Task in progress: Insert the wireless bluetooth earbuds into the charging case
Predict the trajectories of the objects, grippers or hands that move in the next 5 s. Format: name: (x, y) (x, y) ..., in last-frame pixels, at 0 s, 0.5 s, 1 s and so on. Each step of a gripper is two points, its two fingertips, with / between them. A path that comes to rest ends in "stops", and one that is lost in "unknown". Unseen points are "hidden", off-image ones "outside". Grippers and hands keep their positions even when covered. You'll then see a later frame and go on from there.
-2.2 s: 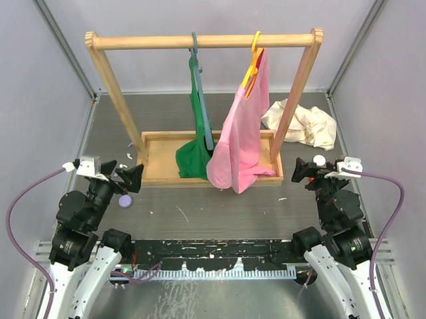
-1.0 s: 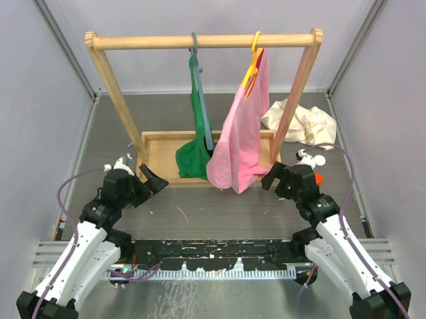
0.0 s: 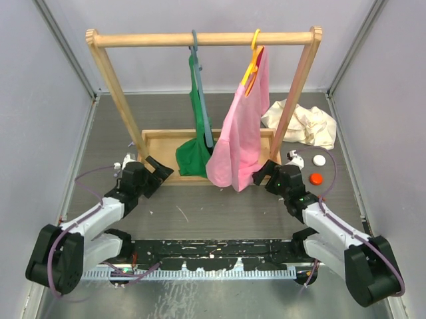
wooden clothes rack: (206, 108) (209, 94) (212, 79) (214, 72) stops
green shirt on blue hanger: (196, 128) (199, 114) (203, 98) (205, 90) stops
pink shirt on yellow hanger: (242, 130) (242, 114) (244, 96) (245, 87) stops
crumpled cream cloth: (301, 124) (303, 122) (306, 120) stops
robot's left gripper: (158, 184)/(171, 169) (162, 169)/(174, 154) (165, 152)/(176, 137) (168, 143)/(179, 129) (163, 146)/(175, 132) (143, 164)/(160, 150) (124, 193)/(142, 178) (119, 208)/(136, 190) (116, 208)/(134, 191) (117, 206)/(133, 193) (121, 203)/(132, 194)
robot's right gripper: (254, 175)/(272, 183) (254, 162)/(273, 170) (259, 143)/(276, 152) (262, 134)/(279, 142) (267, 132)/(285, 141) (269, 150)/(289, 157) (262, 166)/(280, 170) (250, 174)/(268, 174) stops

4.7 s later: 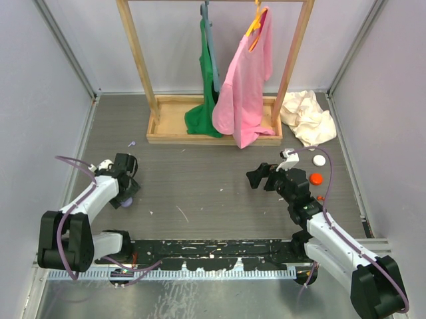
purple charging case: (126, 201) (132, 199) (152, 195) hidden hidden hidden hidden (206, 178) stops
robot's left gripper: (119, 204)/(131, 193) (127, 203)/(137, 195) (147, 198)/(157, 193) (176, 194)/(187, 195) (190, 194)/(200, 198) (196, 194)/(207, 194) (201, 193)/(210, 187) (202, 183)/(209, 174) (203, 181)/(208, 173) stops
robot's right gripper: (248, 174)/(266, 172) (247, 174)/(266, 173) (245, 178)/(263, 177) (243, 180)/(261, 178) (239, 181)/(256, 179) (231, 183)/(246, 181) (223, 184)/(236, 180) (213, 185)/(226, 178) (206, 181)/(216, 175) (204, 179)/(212, 174) (206, 178)/(210, 175)

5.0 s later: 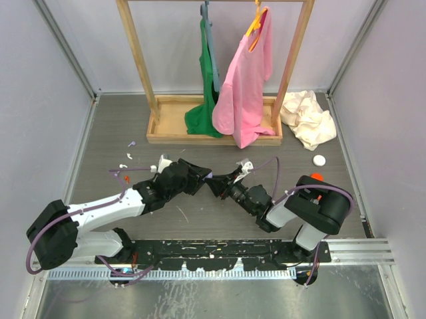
robot's left gripper: (205, 180)/(209, 171) (200, 184)/(213, 171) (183, 175)/(203, 179) (197, 178)/(210, 197) (205, 172)/(211, 193) (208, 175)/(209, 189) (210, 178)/(210, 190) (210, 181)/(210, 187) (208, 180)/(209, 183) (208, 176)/(208, 180) (210, 173)/(211, 177)
robot's right gripper: (206, 178)/(210, 175) (208, 179)/(212, 176) (214, 178)/(217, 174) (212, 184)/(214, 179) (217, 187)/(218, 182) (214, 188)/(214, 183) (213, 187)/(213, 182) (212, 188)/(212, 183) (212, 187)/(212, 180) (211, 189)/(212, 178) (209, 184)/(209, 173)

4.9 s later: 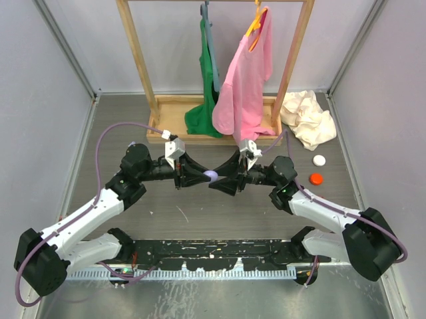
purple charging case: (210, 176) (210, 176) (210, 177) (210, 178) (211, 177) (212, 176) (211, 176) (211, 175) (215, 176) (219, 175) (221, 174)
robot's left gripper: (210, 173)/(210, 177) (210, 174)/(211, 178) (210, 175)/(210, 178) (209, 175)/(209, 182) (207, 171)/(208, 186) (208, 166)/(212, 180) (207, 163)/(212, 175) (204, 156)/(212, 169) (193, 154)/(206, 166) (154, 158)/(175, 157) (119, 167)/(139, 154)
robot's right gripper: (209, 185)/(210, 173) (208, 183)/(208, 176) (207, 184)/(207, 178) (207, 185)/(207, 179) (208, 184)/(208, 177) (207, 183)/(207, 177) (208, 181)/(208, 175) (208, 185)/(208, 178) (211, 184)/(212, 178) (216, 183)/(218, 177) (217, 181)/(219, 175)

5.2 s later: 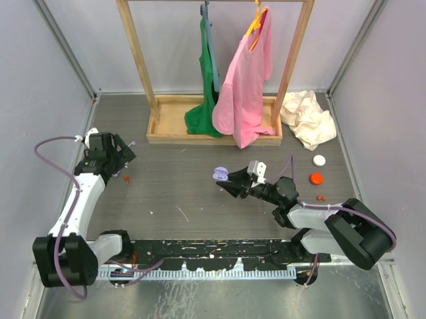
robot's left gripper: (112, 170)/(131, 155) (114, 170)/(128, 154) (114, 165)/(129, 149) (116, 167)/(131, 152) (118, 169)/(133, 154) (120, 176)/(135, 162) (114, 176)/(130, 162) (108, 172)/(123, 164) (110, 175)/(120, 172) (112, 177)/(119, 174) (115, 177)/(119, 176)

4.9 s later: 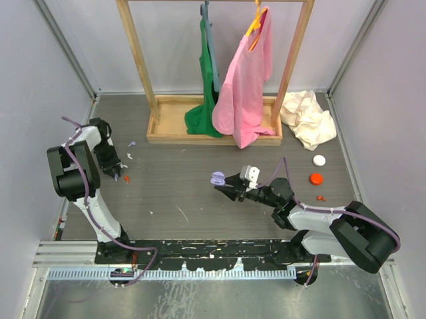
purple earbud: (116, 177) (119, 170) hidden hidden hidden (216, 167) (222, 171) (225, 172) stops
robot's left gripper: (115, 177)/(119, 175) (118, 172)/(122, 171) (133, 160)/(137, 159) (156, 156)/(159, 155) (182, 158)/(185, 158) (207, 162)/(209, 164) (220, 169)/(222, 171) (223, 170)/(226, 173) stops
robot's right gripper: (215, 186)/(217, 180) (215, 186)/(217, 180) (215, 185)/(217, 179) (215, 184)/(217, 178) (216, 180)/(219, 174) stops

